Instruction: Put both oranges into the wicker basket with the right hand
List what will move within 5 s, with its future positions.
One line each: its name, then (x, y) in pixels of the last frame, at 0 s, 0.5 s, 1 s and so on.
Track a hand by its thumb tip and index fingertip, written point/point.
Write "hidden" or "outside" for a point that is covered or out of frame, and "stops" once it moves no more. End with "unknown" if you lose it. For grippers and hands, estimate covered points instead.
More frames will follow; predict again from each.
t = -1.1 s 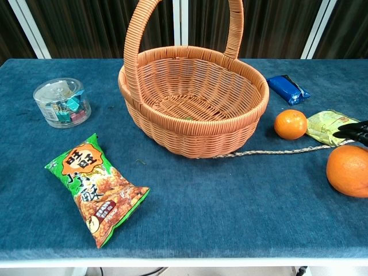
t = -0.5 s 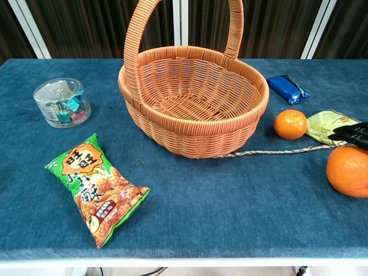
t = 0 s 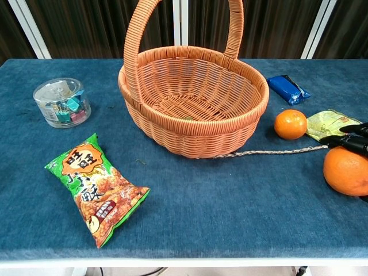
large orange: (350, 170) (355, 143) (304, 85) (233, 82) (187, 99) (170, 101) (175, 102) stops
small orange: (290, 124) (290, 124) (290, 124) (290, 124) (290, 124) (290, 124) (290, 124) (290, 124) (290, 124) (296, 123) (310, 75)
five-fingered robot hand: (360, 197)/(320, 141) (367, 168)/(330, 120) (311, 114)/(273, 65) (242, 103)/(208, 56) (214, 105)/(180, 53) (257, 94)/(222, 33) (326, 106)/(299, 42) (314, 130)/(290, 84) (293, 140)/(273, 109) (293, 136)/(278, 114) (306, 91)/(290, 64)

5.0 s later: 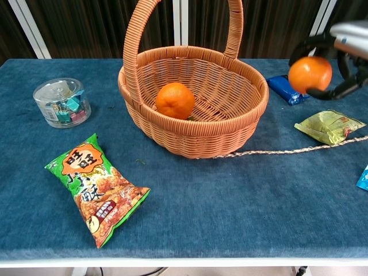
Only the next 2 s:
small orange: (310, 75) (248, 72) (215, 106) (214, 103) (218, 105)
five-fingered robot hand: (306, 91)/(290, 64) (246, 89)/(228, 61) (220, 103)/(194, 62) (273, 86)/(263, 23) outside

